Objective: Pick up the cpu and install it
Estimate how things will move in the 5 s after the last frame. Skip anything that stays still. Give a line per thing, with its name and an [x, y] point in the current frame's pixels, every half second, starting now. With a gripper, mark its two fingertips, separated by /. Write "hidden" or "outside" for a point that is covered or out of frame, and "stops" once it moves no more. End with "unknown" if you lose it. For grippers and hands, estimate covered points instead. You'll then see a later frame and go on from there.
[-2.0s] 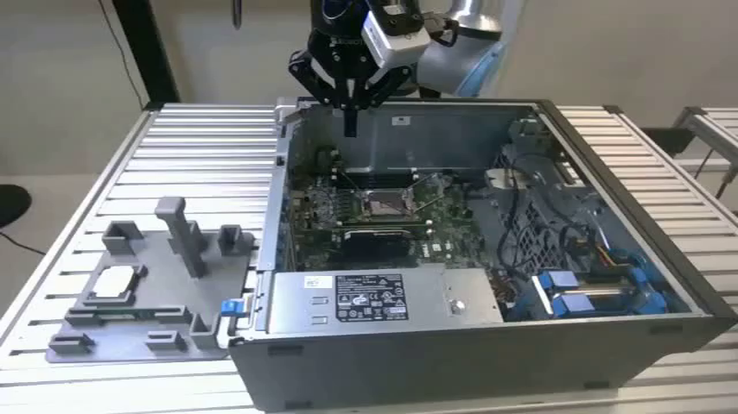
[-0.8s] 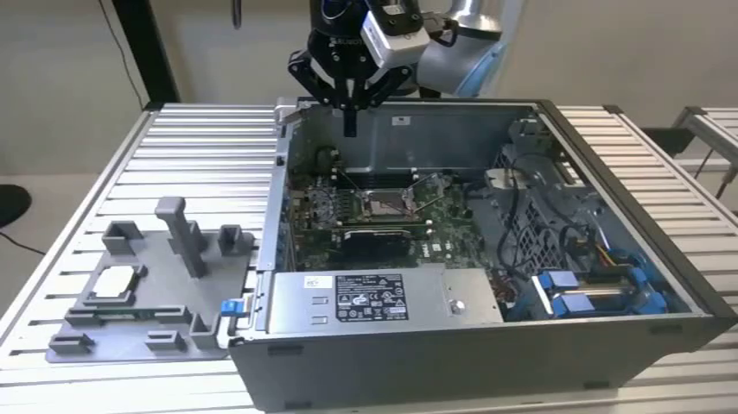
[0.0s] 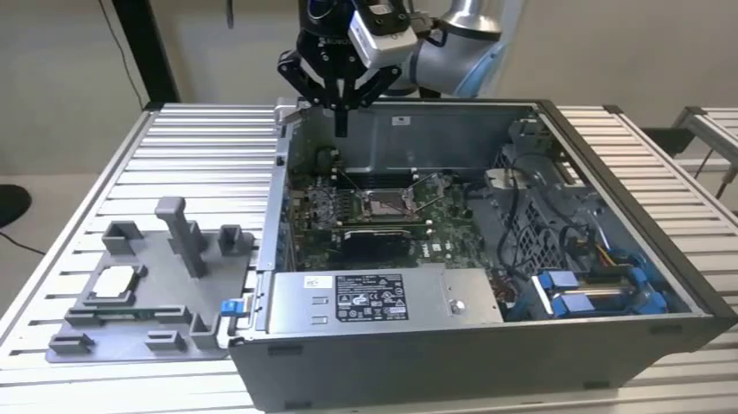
gripper: [342, 133]/[342, 133] [338, 133]/[338, 133] [334, 133]/[334, 133] [329, 133]/[329, 133] [323, 134]/[323, 134] [316, 133]/[316, 133] [309, 134]/[309, 134] [302, 134]/[302, 134] [296, 134]/[296, 134] [292, 134]/[292, 134] [285, 134]/[285, 134]

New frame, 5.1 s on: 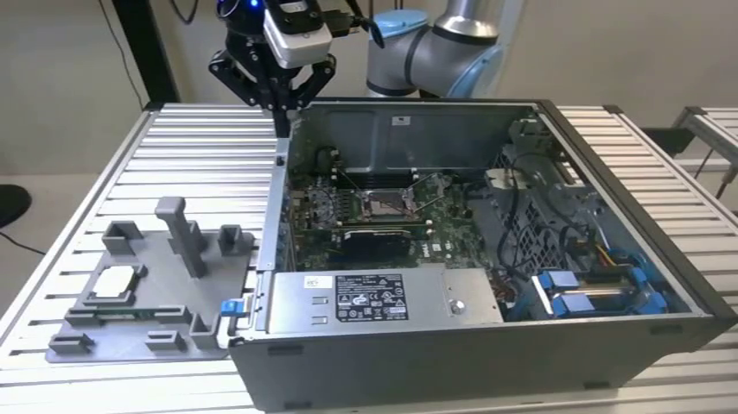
gripper: [283, 134]/[283, 134] [271, 134]/[271, 134] [260, 135]/[260, 135] [248, 136]/[248, 136] [237, 138]/[237, 138] [228, 143]/[228, 143] [218, 146]/[218, 146] [206, 147]/[206, 147] [193, 149]/[193, 149] [181, 150]/[181, 150] [172, 150]/[172, 150]

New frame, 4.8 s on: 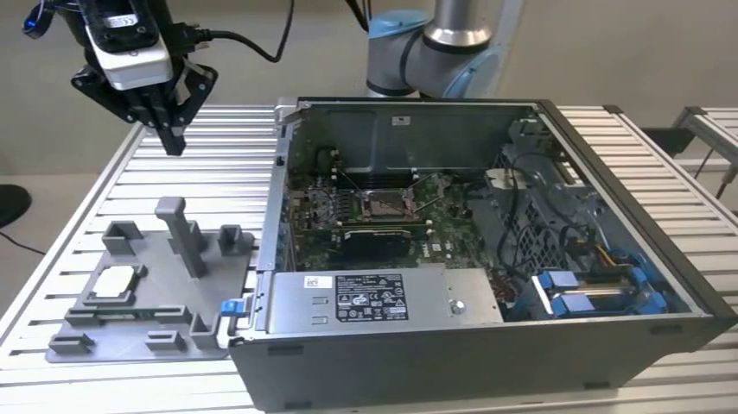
gripper: [176, 150]/[176, 150] [164, 151]/[164, 151] [150, 151]/[150, 151] [140, 151]/[140, 151] [126, 151]/[126, 151] [113, 150]/[113, 150] [101, 149]/[101, 149] [93, 149]/[93, 149] [85, 149]/[85, 149] [77, 150]/[77, 150] [71, 151]/[71, 151]

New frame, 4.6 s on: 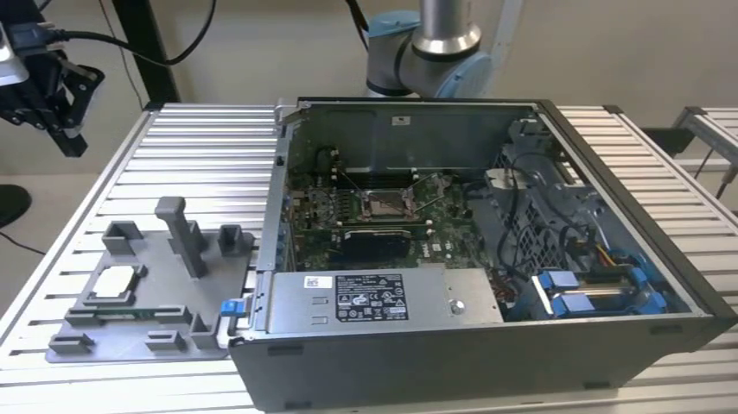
gripper: [75, 151]/[75, 151] [71, 152]/[71, 152] [65, 153]/[65, 153] [58, 154]/[58, 154] [53, 155]/[53, 155] [52, 155]/[52, 155] [52, 155]/[52, 155] [52, 155]/[52, 155] [87, 146]/[2, 145] stops

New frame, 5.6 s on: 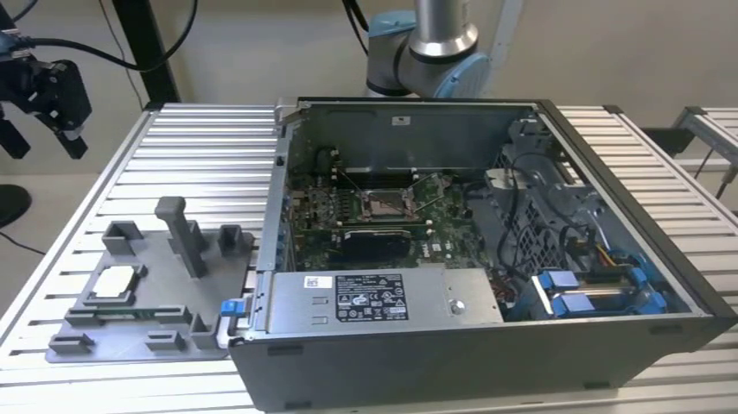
gripper: [87, 146]/[2, 145] [88, 149]/[4, 148] [91, 154]/[8, 153] [94, 159]/[11, 158] [96, 163]/[14, 162] [99, 169]/[19, 168] [103, 175]/[23, 174] [106, 181]/[28, 181] [110, 187]/[33, 186] [114, 192]/[38, 192] [117, 198]/[42, 198]

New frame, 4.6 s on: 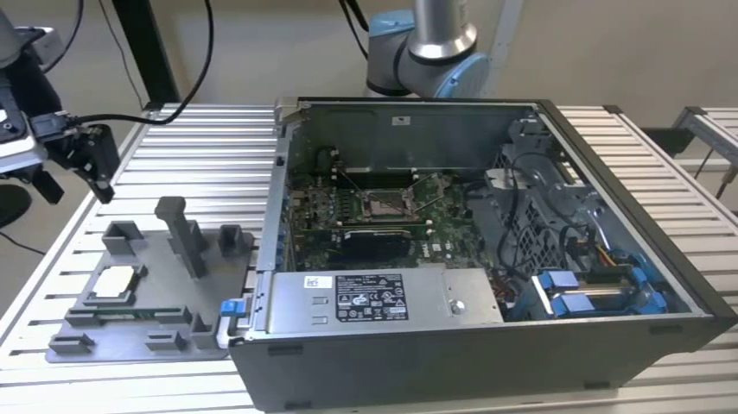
gripper: [114, 193]/[39, 193] [118, 199]/[43, 199] [120, 206]/[46, 206] [122, 212]/[50, 212] [124, 220]/[51, 220] [125, 226]/[54, 227] [127, 230]/[56, 231] [128, 236]/[58, 237] [129, 244]/[58, 245] [129, 250]/[59, 251] [131, 252]/[61, 253]

